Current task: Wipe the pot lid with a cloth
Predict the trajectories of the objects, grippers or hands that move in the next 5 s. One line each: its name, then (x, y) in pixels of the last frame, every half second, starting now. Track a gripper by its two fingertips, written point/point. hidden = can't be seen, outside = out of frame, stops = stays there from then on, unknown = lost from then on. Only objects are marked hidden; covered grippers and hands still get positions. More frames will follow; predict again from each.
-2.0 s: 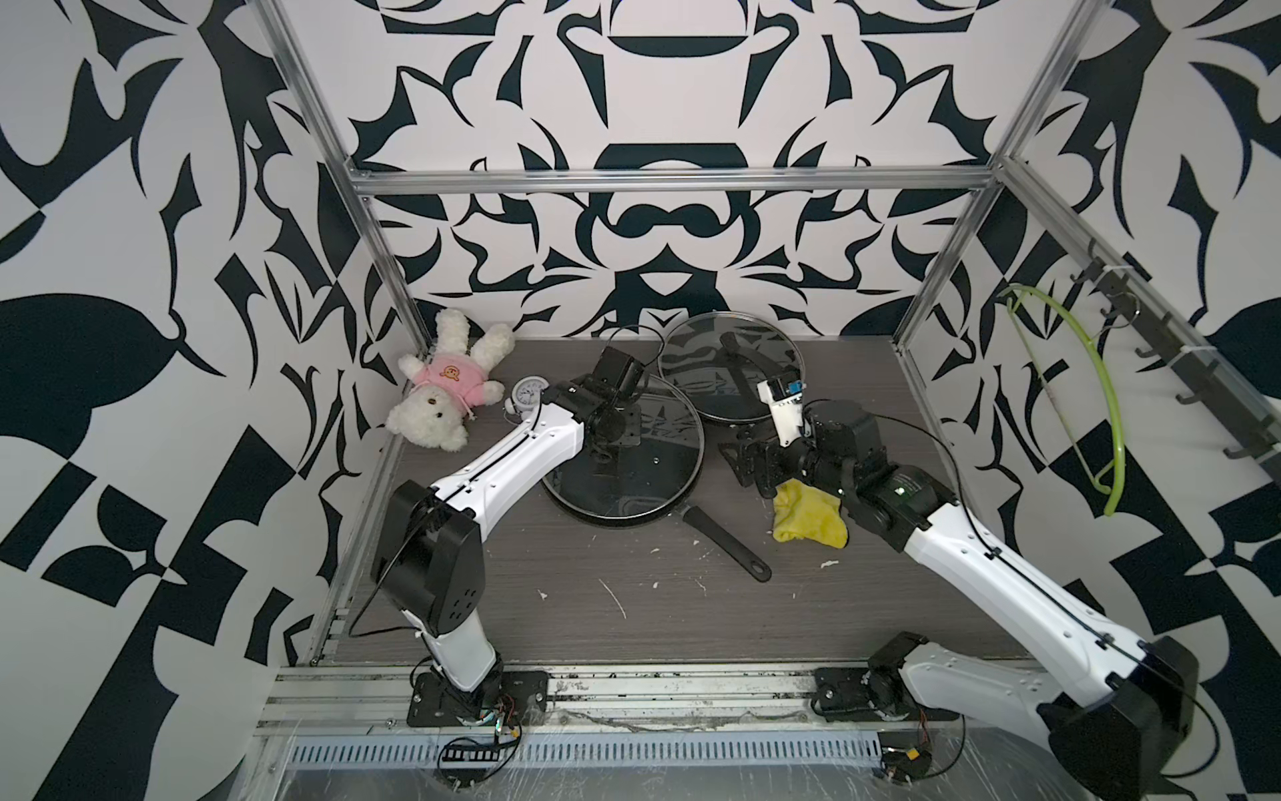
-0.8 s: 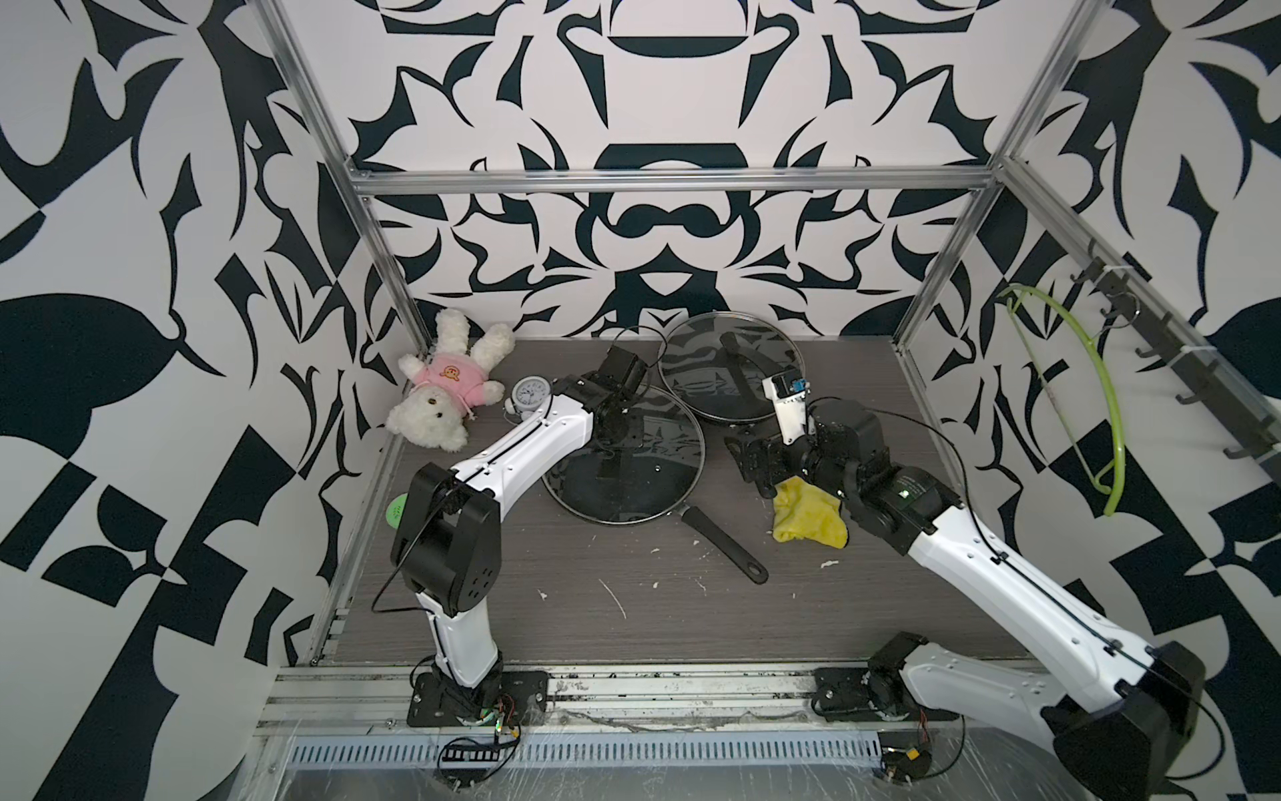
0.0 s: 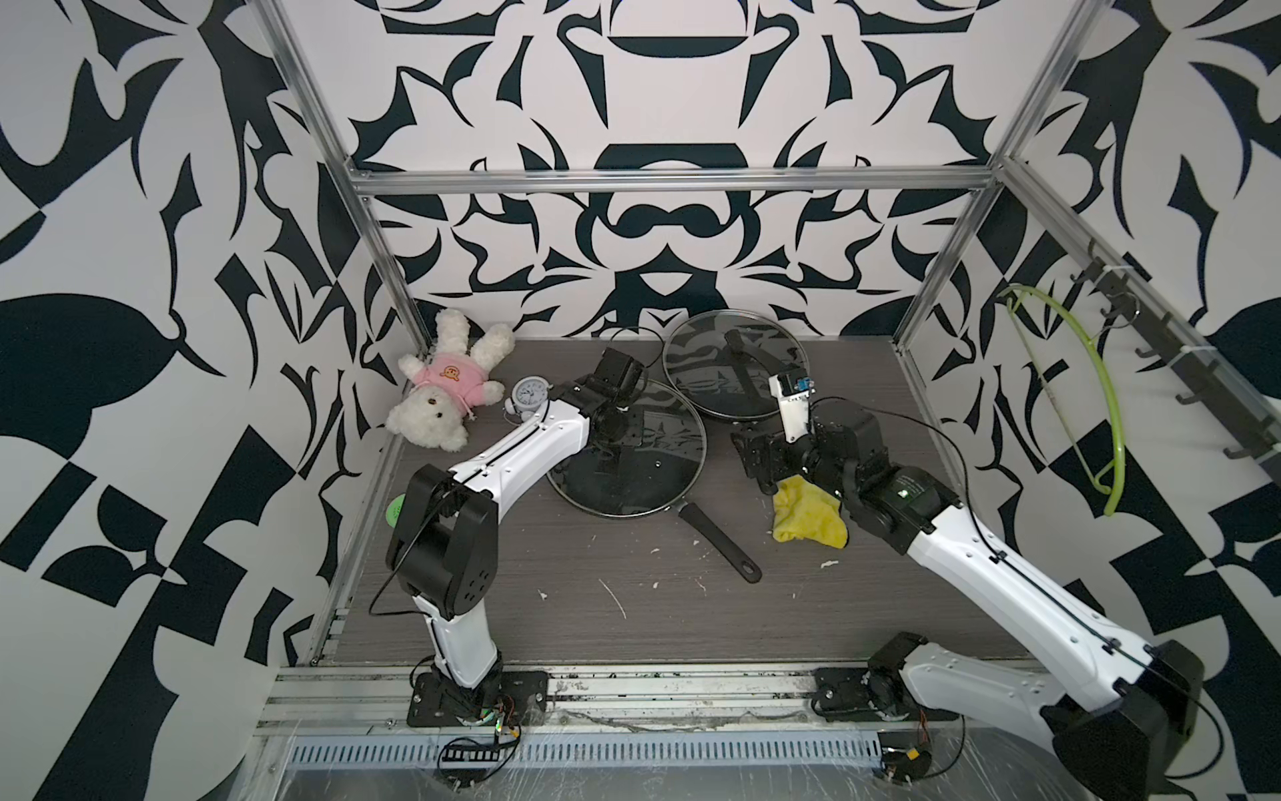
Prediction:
yellow cloth: (809, 513) (809, 513) (809, 513) (809, 513) (805, 516) (790, 524) (767, 533) stops
left gripper: (605, 447)/(622, 445) (603, 449)/(631, 444) (603, 448)/(632, 443) (604, 447)/(634, 441) (607, 440)/(634, 432) (621, 432)/(641, 415) (656, 459)/(669, 429) (668, 483)/(691, 453) (673, 495)/(703, 466) stops
right gripper: (751, 473)/(735, 437) (783, 463)/(779, 429) (790, 469)/(791, 438) (797, 475)/(802, 446) (798, 492)/(806, 465) (787, 516)/(794, 493) (784, 501)/(792, 477) (759, 408)/(759, 384) (741, 357)/(735, 335) (743, 358)/(736, 341) (757, 370)/(749, 356)

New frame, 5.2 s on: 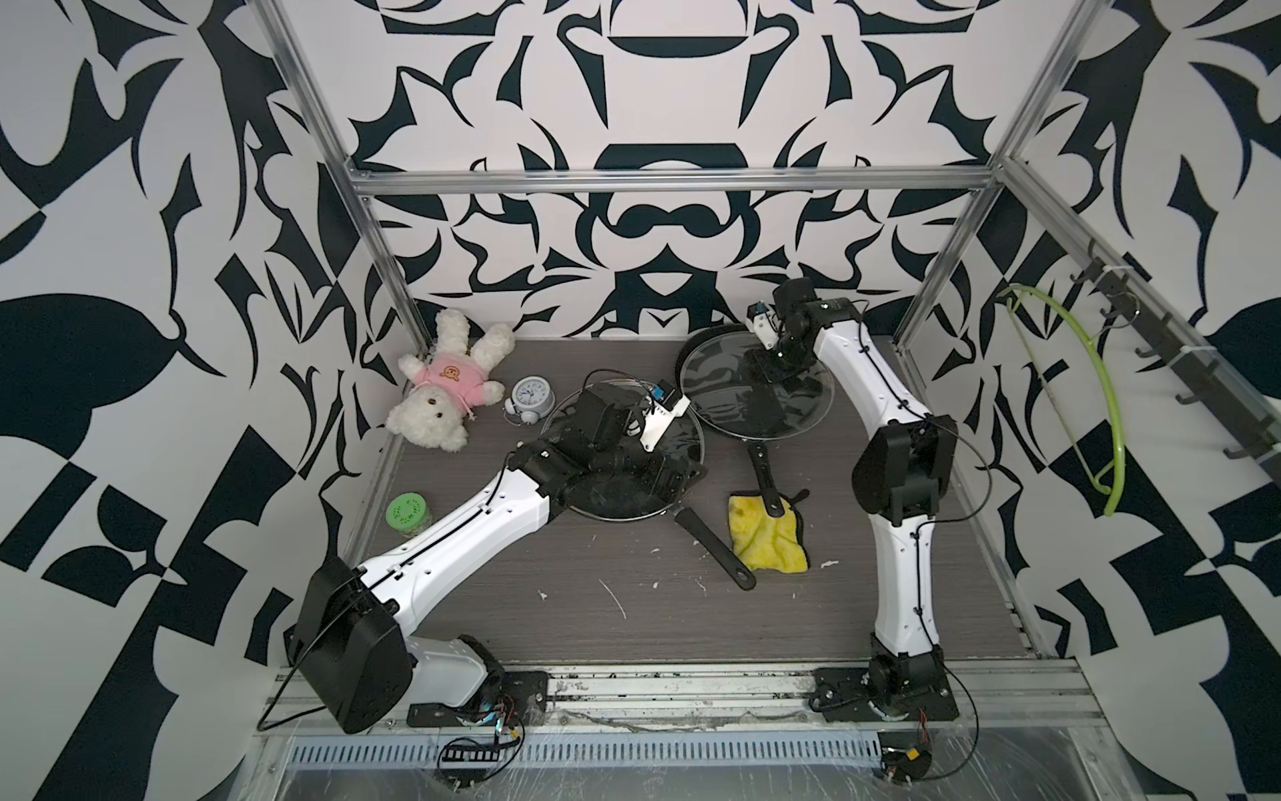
glass pot lid: (757, 382) (760, 388) (758, 386) (755, 385) (771, 378) (801, 373) (816, 376) (845, 374) (872, 371) (868, 376) (867, 380)
yellow cloth: (767, 533) (767, 533) (767, 533) (767, 533) (767, 533) (769, 535) (769, 535) (770, 537) (768, 541) (750, 557) (741, 563)
left gripper: (670, 497)/(701, 469) (673, 499)/(703, 471) (674, 500)/(705, 471) (683, 505)/(715, 476) (713, 541)/(745, 512) (737, 568)/(764, 543) (723, 582)/(746, 558) (737, 580)/(762, 556) (751, 577)/(779, 553) (725, 592)/(753, 568) (719, 595)/(751, 571)
right gripper: (763, 376)/(755, 362) (767, 380)/(759, 366) (762, 376)/(754, 362) (761, 375)/(753, 361) (778, 368)/(772, 353) (810, 369)/(806, 351) (824, 370)/(820, 354) (850, 370)/(847, 353) (874, 369)/(872, 353) (870, 372)/(868, 356) (867, 376)/(865, 360)

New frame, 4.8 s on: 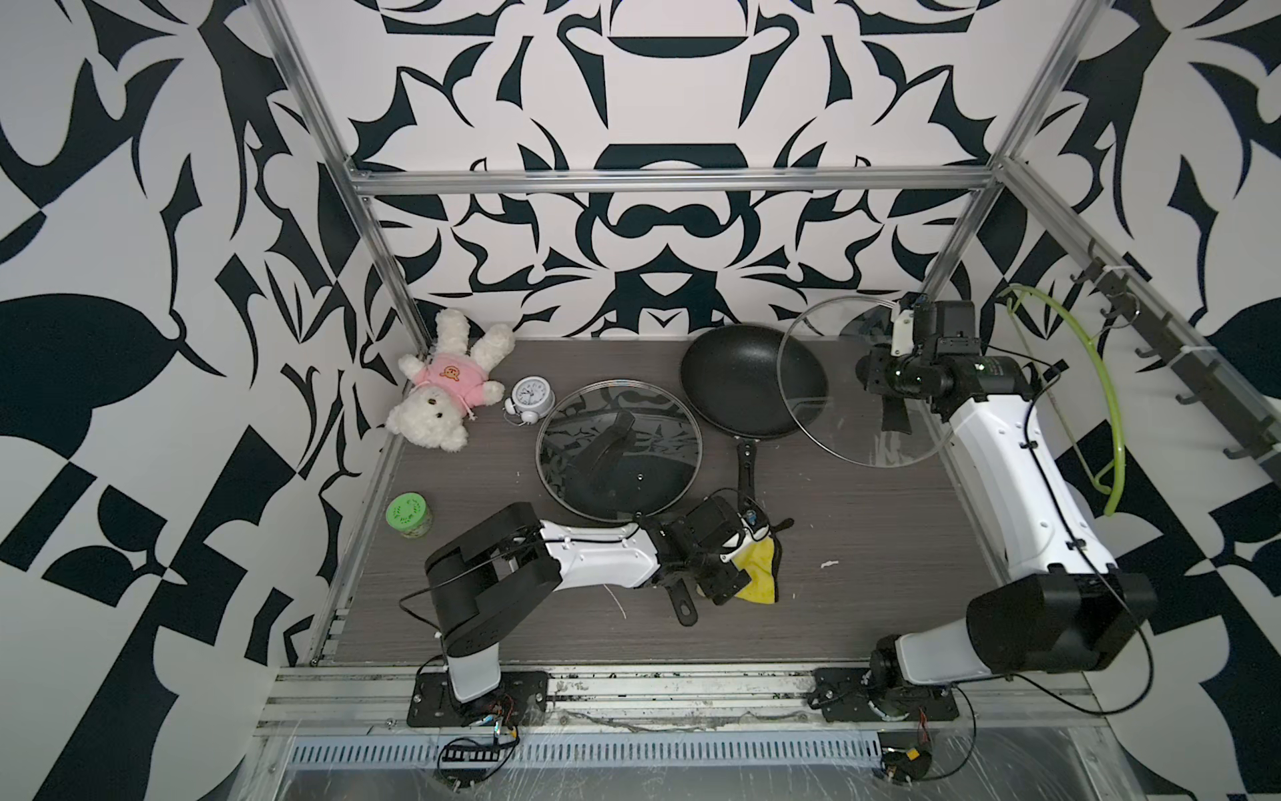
glass pot lid: (867, 380) (867, 380) (869, 386) (869, 386) (876, 381) (874, 382) (873, 382) (873, 385) (871, 386) (854, 387) (817, 383)
yellow cloth: (741, 563) (741, 563) (741, 563) (741, 563) (741, 563) (742, 555) (743, 553) (741, 553) (736, 548) (736, 533) (735, 490)
left gripper: (719, 601)/(749, 579) (721, 583)/(755, 555) (723, 543)/(743, 509) (747, 541)/(771, 514) (731, 591)/(759, 569) (729, 592)/(757, 568) (737, 581)/(766, 555) (737, 579)/(765, 555) (730, 572)/(751, 554) (730, 554)/(745, 540) (731, 508)/(738, 494)
right gripper: (867, 376)/(865, 360) (867, 376)/(865, 360) (867, 382)/(865, 366) (868, 382)/(866, 366) (876, 379)/(874, 363) (874, 380)/(872, 364) (873, 380)/(871, 364) (873, 382)/(871, 366) (871, 382)/(869, 366) (861, 386)/(861, 370) (835, 388)/(837, 373)

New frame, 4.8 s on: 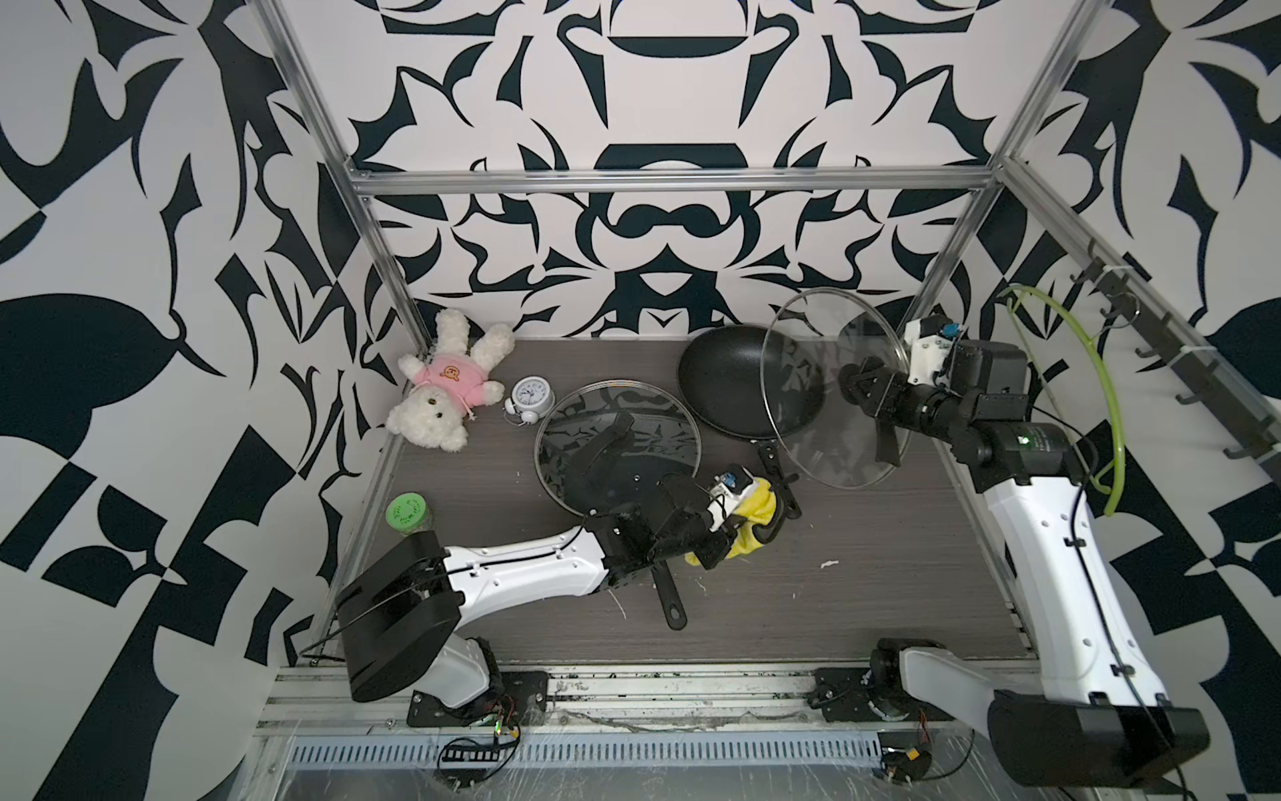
glass pot lid: (837, 388) (789, 374) (775, 364) (763, 364) (751, 363) (735, 349) (713, 322) (708, 319) (702, 320) (688, 332) (685, 336)
yellow cloth: (739, 521) (729, 445) (733, 394) (733, 371) (733, 349) (721, 356) (702, 381) (708, 359) (707, 296) (676, 288) (660, 347)
left gripper: (733, 541)/(745, 527) (729, 459)/(729, 445) (733, 404)/(731, 390) (733, 381)/(731, 367) (733, 357)/(731, 343) (722, 364)/(720, 350) (704, 387)/(702, 373) (711, 365)/(709, 351) (715, 304)/(711, 290) (684, 296)/(680, 284) (670, 351)/(666, 339)
right gripper: (851, 390)/(853, 374) (811, 384)/(813, 370) (796, 374)/(798, 360) (786, 374)/(788, 360) (776, 374)/(778, 360) (761, 361)/(764, 347) (739, 334)/(743, 320) (735, 331)/(739, 317) (730, 332)/(734, 318) (716, 343)/(720, 329) (713, 346)/(717, 332)

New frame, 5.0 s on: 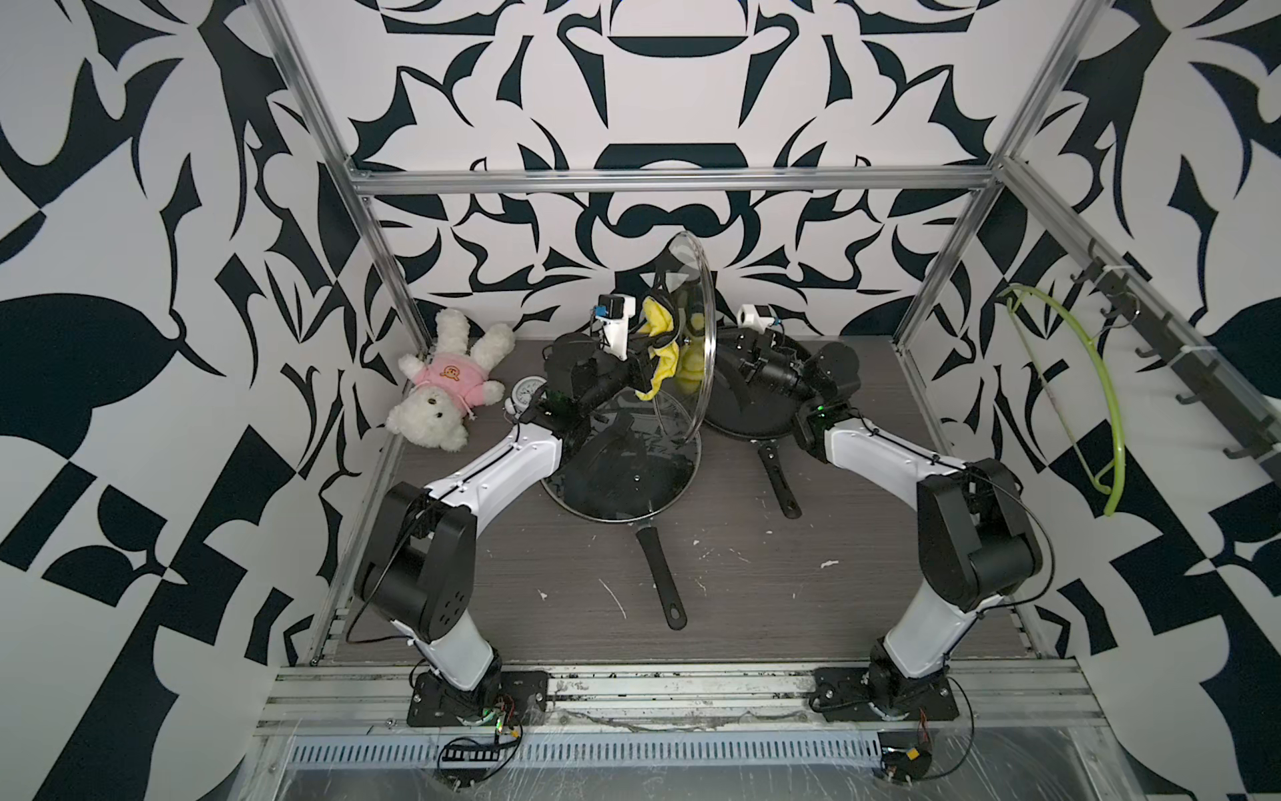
yellow cloth: (659, 344) (686, 378) (678, 345) (669, 311) (661, 300) (658, 368) (681, 384) (685, 318) (659, 313) (657, 368) (670, 381)
left gripper: (669, 348)/(665, 336) (695, 386)/(691, 374) (688, 353)/(684, 341) (682, 319)/(678, 307) (675, 306)/(671, 294) (673, 370)/(669, 358) (693, 391)/(689, 378) (697, 334)/(693, 320) (674, 321)/(670, 309) (672, 372)/(668, 360) (683, 386)/(679, 374)

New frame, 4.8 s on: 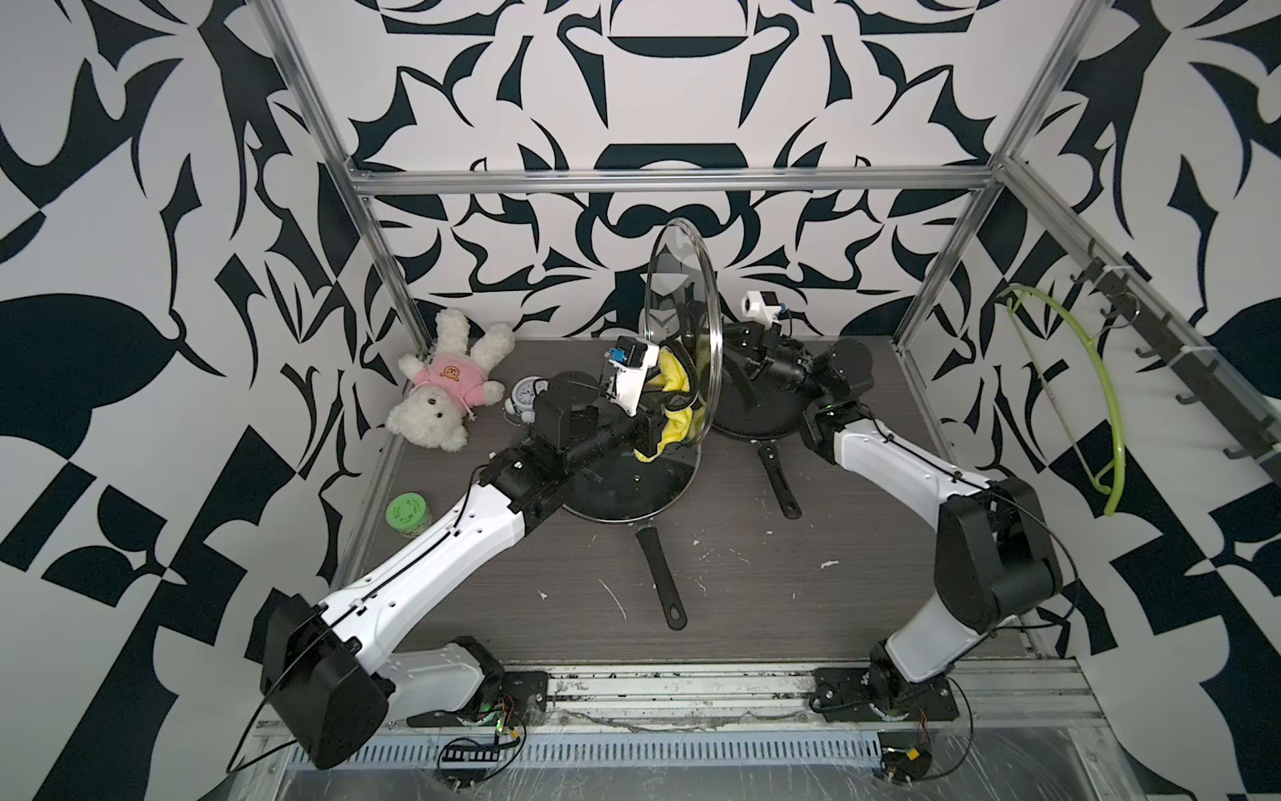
glass pot lid: (683, 332) (679, 334) (675, 335) (667, 336) stops
yellow cloth: (670, 403) (668, 349) (662, 314) (639, 354) (659, 402) (669, 369) (643, 333) (623, 321) (629, 388) (642, 391) (605, 368)
left gripper: (683, 407)/(679, 394) (684, 355)/(680, 343) (680, 322)/(675, 310) (655, 358)/(651, 346) (670, 410)/(666, 398) (680, 387)/(676, 375) (660, 343)/(656, 331) (640, 325)/(636, 313) (647, 392)/(643, 380) (658, 402)/(653, 390) (617, 384)/(610, 372)
right gripper: (713, 342)/(717, 328) (709, 344)/(713, 330) (705, 345)/(709, 331) (696, 346)/(701, 332) stops

